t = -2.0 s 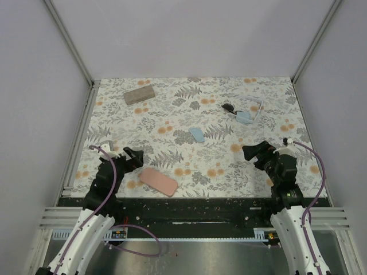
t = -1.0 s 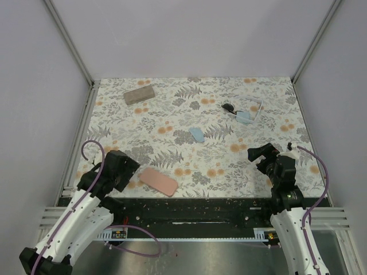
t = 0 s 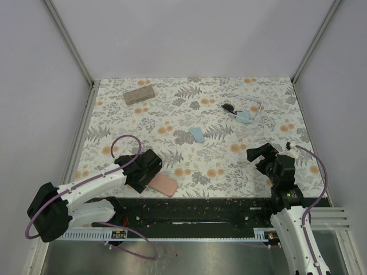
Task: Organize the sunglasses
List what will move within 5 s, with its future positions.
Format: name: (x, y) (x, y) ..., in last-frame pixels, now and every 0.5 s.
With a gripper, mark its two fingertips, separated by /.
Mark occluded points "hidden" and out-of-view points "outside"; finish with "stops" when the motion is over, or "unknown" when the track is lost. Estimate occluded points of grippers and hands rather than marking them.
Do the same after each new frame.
pink glasses case: (159, 182) (159, 182) (164, 180) (163, 178) (163, 178) (163, 178) (164, 178) (164, 178) (168, 176) (185, 147) (188, 133)
robot's left gripper: (145, 185)/(157, 170) (145, 186)/(156, 171) (150, 178)/(156, 170) (162, 165)/(172, 158) (133, 150)/(146, 136) (111, 150)/(126, 136) (98, 154)/(115, 139) (97, 155)/(114, 140) (107, 153)/(125, 141) (147, 147)/(157, 142) (175, 132)/(181, 128)
robot's right gripper: (248, 150)/(260, 160) (247, 150)/(260, 160) (247, 150)/(260, 161) (246, 150)/(258, 160) (215, 159)/(228, 162) (167, 172)/(182, 164) (154, 182)/(168, 170) (158, 183)/(171, 171) (159, 182)/(171, 172) (182, 140)/(192, 140) (185, 132)/(188, 135)

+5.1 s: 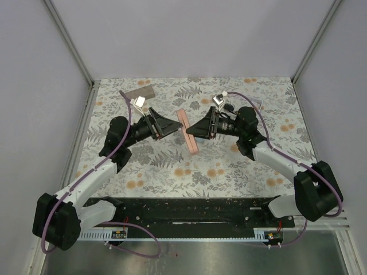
pink glasses case: (188, 131) (188, 130) (189, 130) (188, 130) (188, 132) (193, 139) (194, 150) (199, 151) stops
robot's left gripper: (178, 128)/(182, 124) (184, 123)/(187, 120) (184, 122)/(187, 119) (184, 120)/(186, 117) (179, 122)/(185, 119) (176, 132)/(187, 128) (179, 137)/(183, 136) (172, 149)/(178, 147) (165, 155)/(174, 153) (163, 157)/(173, 154) (130, 154)/(141, 143)
robot's right gripper: (186, 131)/(188, 133) (187, 131)/(187, 133) (188, 130)/(187, 133) (189, 129)/(187, 131) (188, 130)/(192, 131) (194, 137)/(203, 139) (197, 139)/(209, 141) (202, 150)/(217, 152) (204, 162)/(219, 161) (195, 162)/(212, 158) (180, 161)/(196, 152)

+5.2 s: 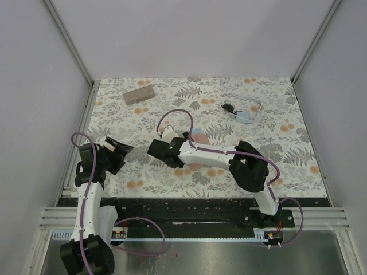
pink glasses case: (199, 151) (199, 151) (200, 151) (202, 151) (205, 153) (205, 152) (209, 151) (214, 150) (216, 150) (218, 150) (220, 149)
light blue cleaning cloth: (197, 135) (197, 135) (197, 135) (198, 135) hidden (200, 135) (202, 135) (206, 135) (208, 135) hidden hidden
robot's right gripper: (182, 158)/(197, 148) (183, 157)/(196, 147) (189, 155)/(200, 148) (191, 156)/(201, 150) (193, 142)/(212, 138) (189, 158)/(202, 149) (199, 157)/(210, 149) (200, 157)/(212, 149) (203, 156)/(217, 147) (208, 155)/(221, 145) (211, 153)/(222, 146)

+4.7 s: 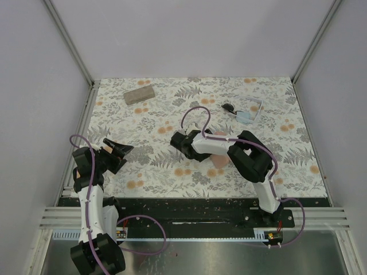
pink glasses case: (220, 150) (221, 149) (214, 144) (196, 143) (176, 148) (178, 149) (179, 149) (175, 149) (166, 149) (168, 148) (169, 148)
robot's left gripper: (126, 160)/(132, 147) (126, 160)/(132, 147) (126, 159)/(132, 146) (126, 159)/(132, 146) (127, 159)/(134, 147) (135, 164)/(145, 153) (142, 162)/(151, 153) (137, 151)/(149, 144) (128, 148)/(144, 144) stops
robot's right gripper: (210, 154)/(222, 146) (211, 152)/(222, 145) (208, 130)/(224, 130) (195, 135)/(200, 142) (181, 136)/(184, 145) (192, 133)/(200, 135) (187, 151)/(194, 151) (191, 157)/(191, 157) (175, 150)/(182, 151) (205, 134)/(210, 134) (208, 136)/(212, 135)

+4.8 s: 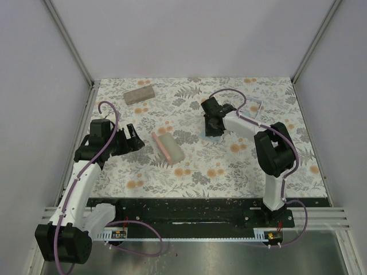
light blue cleaning cloth: (210, 136) (210, 136) (210, 136) (196, 134) (211, 163) (211, 164) (211, 163) (216, 161) (221, 156) stops
robot's left gripper: (128, 148)/(144, 144) (128, 149)/(144, 145) (128, 149)/(144, 145) (128, 149)/(144, 145) (143, 154)/(159, 153) (161, 160)/(177, 162) (163, 159)/(180, 160) (163, 159)/(180, 160) (167, 163)/(184, 165) (176, 157)/(193, 159) (194, 158)/(207, 160)
robot's right gripper: (209, 136)/(213, 136) (208, 135)/(212, 134) (212, 135)/(212, 135) (197, 132)/(197, 132) (210, 163)/(212, 163) (209, 162)/(212, 161) (211, 162)/(214, 162) (219, 157)/(219, 157) (224, 140)/(224, 140) (222, 136)/(226, 137) (227, 150)/(232, 151)

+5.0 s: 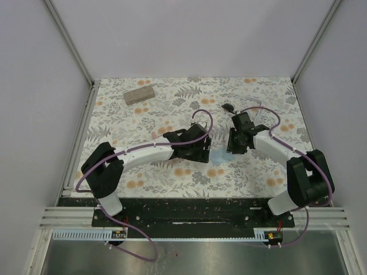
light blue cleaning cloth: (222, 156) (221, 156) (221, 155) (222, 154) (226, 154) hidden hidden (233, 151) (233, 151) (233, 151) (230, 152)
robot's left gripper: (194, 158)/(208, 160) (198, 159)/(210, 161) (198, 159)/(210, 161) (202, 162)/(212, 165) (209, 162)/(216, 166) (211, 162)/(217, 167) (217, 161)/(221, 165) (220, 162)/(220, 162) (220, 163)/(220, 163) (219, 163)/(219, 163) (214, 165)/(214, 165)
robot's right gripper: (227, 151)/(232, 152) (229, 159)/(231, 160) (227, 157)/(227, 157) (230, 150)/(230, 150) (227, 151)/(227, 151) (227, 151)/(227, 151) (228, 152)/(228, 152) (234, 153)/(234, 153) (240, 149)/(245, 155) (241, 151)/(245, 156) (241, 151)/(242, 152)

